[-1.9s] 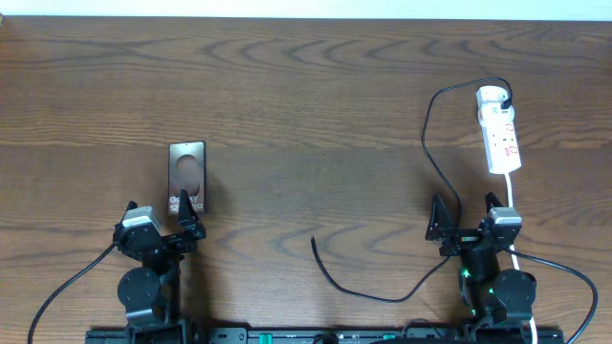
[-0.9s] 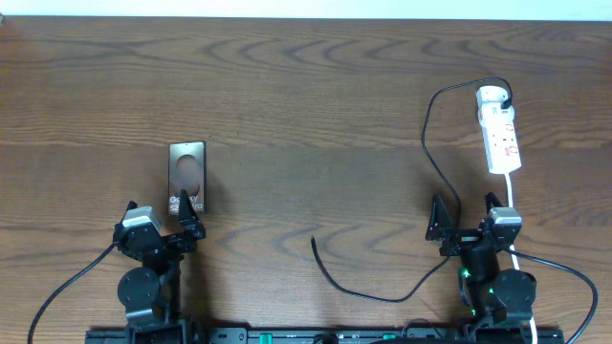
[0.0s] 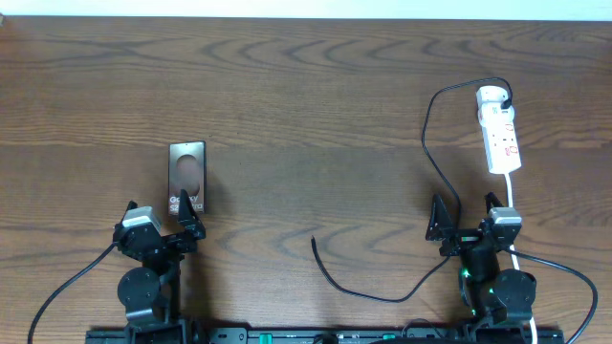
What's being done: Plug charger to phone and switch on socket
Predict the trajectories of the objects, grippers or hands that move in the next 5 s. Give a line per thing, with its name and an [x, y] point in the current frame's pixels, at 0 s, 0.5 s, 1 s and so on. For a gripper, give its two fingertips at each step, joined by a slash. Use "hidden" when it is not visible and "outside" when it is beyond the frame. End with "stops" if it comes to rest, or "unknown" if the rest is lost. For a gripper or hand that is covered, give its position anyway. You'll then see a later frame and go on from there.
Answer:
robot's left gripper: [139, 202]/[185, 193] [140, 202]/[185, 193] [140, 203]/[185, 193] [142, 205]/[187, 195] [127, 137]/[178, 133] [137, 98]/[182, 96] [142, 109]/[188, 106] [153, 143]/[197, 139] [165, 168]/[206, 163] [165, 170]/[205, 165] [163, 175]/[205, 170]

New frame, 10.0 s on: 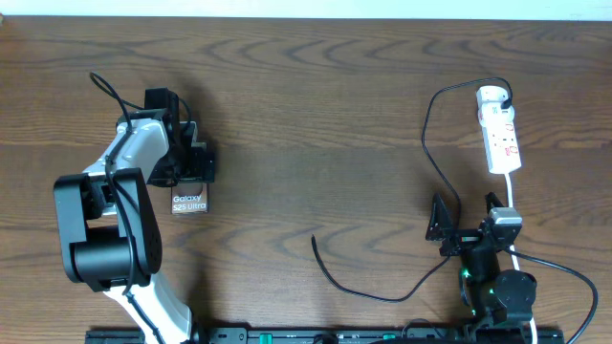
Galaxy smartphone: [189, 178] [187, 178] [186, 179] [186, 179] [187, 178] [187, 163] [190, 121] [196, 109] [195, 104] stops
robot's left gripper: [171, 180]/[210, 179] [172, 181]/[208, 180] [175, 181]/[205, 180] [175, 181]/[205, 180] [175, 181]/[205, 180] [175, 175]/[205, 174] [178, 122]/[209, 116] [202, 122]/[215, 96] [195, 118]/[188, 82] [198, 117]/[190, 80] [200, 117]/[191, 79]

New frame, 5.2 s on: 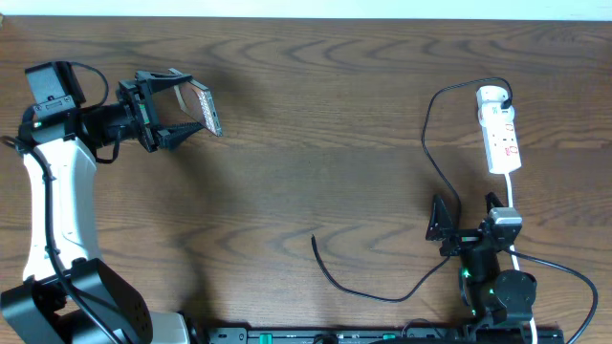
Galaxy smartphone: [196, 102] [187, 104] [185, 108] [182, 114] [186, 121] [197, 126] [221, 127] [231, 129] [235, 126] [253, 108] [277, 77]
robot's left gripper: [200, 117]/[191, 79] [191, 120]/[184, 83] [187, 123]/[185, 87] [173, 131]/[173, 96] [181, 139]/[183, 104] [200, 140]/[202, 105] [221, 141]/[223, 106] [231, 143]/[234, 108] [230, 143]/[233, 108] [230, 137]/[240, 94] [216, 59]/[238, 35]
robot's right gripper: [438, 195]/[487, 195] [440, 191]/[490, 188] [421, 143]/[468, 137] [352, 69]/[365, 61] [273, 98]/[280, 102] [245, 115]/[253, 119] [230, 130]/[237, 131] [234, 132]/[237, 133] [236, 131]/[237, 132] [266, 105]/[267, 105] [308, 68]/[308, 68]

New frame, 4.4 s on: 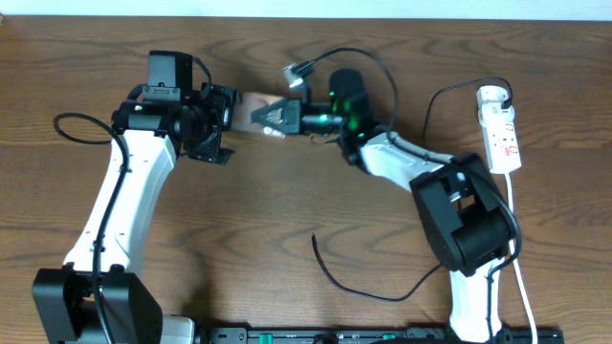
Galaxy smartphone: [249, 114] [272, 83] [296, 52] [277, 61] [254, 76] [244, 82] [243, 81] [235, 81] [182, 78] [141, 83] [124, 90]
robot's left gripper: [231, 145]/[239, 102] [216, 75]/[237, 47] [224, 64]/[237, 45] [224, 71]/[229, 47] [222, 68]/[226, 44] [224, 62]/[225, 47] [224, 57]/[224, 55] [224, 57]/[224, 56] [162, 55]/[162, 54] [94, 63]/[93, 62] [101, 66]/[100, 65]
robot's right gripper: [254, 115]/[255, 115] [306, 73]/[306, 74] [308, 49]/[308, 50] [269, 73]/[269, 74] [257, 80]/[257, 80] [248, 86]/[248, 86] [247, 85]/[247, 85] [247, 74]/[249, 93] [262, 64]/[269, 82] [267, 91]/[301, 103] [286, 194]/[330, 183]

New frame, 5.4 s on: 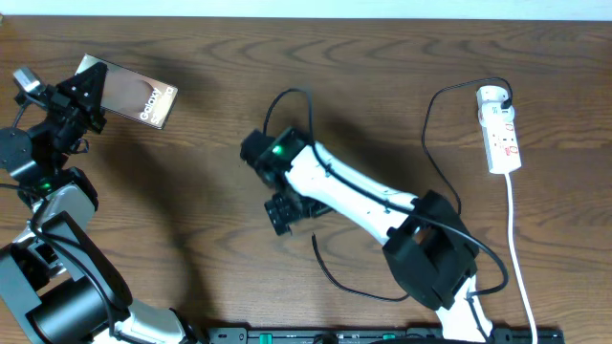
Galaxy smartphone: [126, 92] [127, 93] [142, 92] stops
black charger cable: [458, 220] [458, 220] [458, 220] [458, 220] [458, 220] [459, 219] [461, 218] [461, 217] [463, 215] [458, 211] [452, 206]
robot's left gripper: [103, 67]/[102, 66] [104, 67]/[104, 67] [119, 66]/[119, 65] stops
robot's right gripper: [293, 228]/[335, 209] [306, 249]/[345, 226] [304, 256]/[337, 232] [319, 256]/[334, 244] [321, 252]/[329, 246] [325, 239]/[337, 232] [328, 237]/[331, 236] [327, 232]/[335, 228] [331, 230]/[331, 230] [329, 218]/[329, 218] [307, 178]/[307, 178]

